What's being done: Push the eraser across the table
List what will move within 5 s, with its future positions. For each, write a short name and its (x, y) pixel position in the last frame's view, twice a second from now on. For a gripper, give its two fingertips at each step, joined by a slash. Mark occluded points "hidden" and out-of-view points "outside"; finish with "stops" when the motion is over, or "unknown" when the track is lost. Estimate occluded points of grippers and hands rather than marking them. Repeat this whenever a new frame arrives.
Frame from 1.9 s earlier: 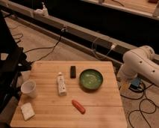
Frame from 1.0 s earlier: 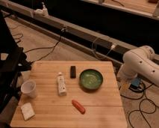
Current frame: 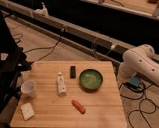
robot's right gripper: (120, 80)/(119, 79) (108, 69)/(107, 68) (97, 65)/(97, 64) (96, 65)/(96, 64) (86, 63)/(86, 62) (77, 66)/(77, 66) (74, 68)/(74, 67) (76, 69)/(76, 68) (79, 70)/(79, 69) (79, 71)/(79, 70) (79, 73)/(79, 72)

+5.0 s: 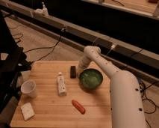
black eraser: (73, 72) (71, 72) (69, 72) (69, 72) (67, 72) (65, 71) (63, 71) (61, 71) (58, 72) (56, 72) (55, 73)
green bowl: (91, 79) (88, 77) (86, 76) stops
robot's right gripper: (79, 73)/(79, 72) (76, 72)/(76, 71) (73, 72)/(72, 71) (74, 70)/(74, 70) (71, 72)/(71, 71) (69, 72)/(69, 71) (67, 70)/(66, 70) (65, 71)/(65, 70) (61, 71)/(61, 70) (57, 72)/(57, 71) (58, 71)/(58, 70)

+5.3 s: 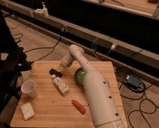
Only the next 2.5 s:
black eraser: (56, 73) (54, 74) (52, 74) (48, 77) (43, 80) (42, 80)
white plastic bottle: (61, 86) (60, 86) (60, 86) (59, 85) (58, 84) (58, 84)
robot's right gripper: (60, 72)/(60, 71) (64, 73)/(64, 72) (61, 74)/(61, 74) (54, 76)/(54, 76) (49, 78)/(49, 77) (51, 73)/(50, 72)

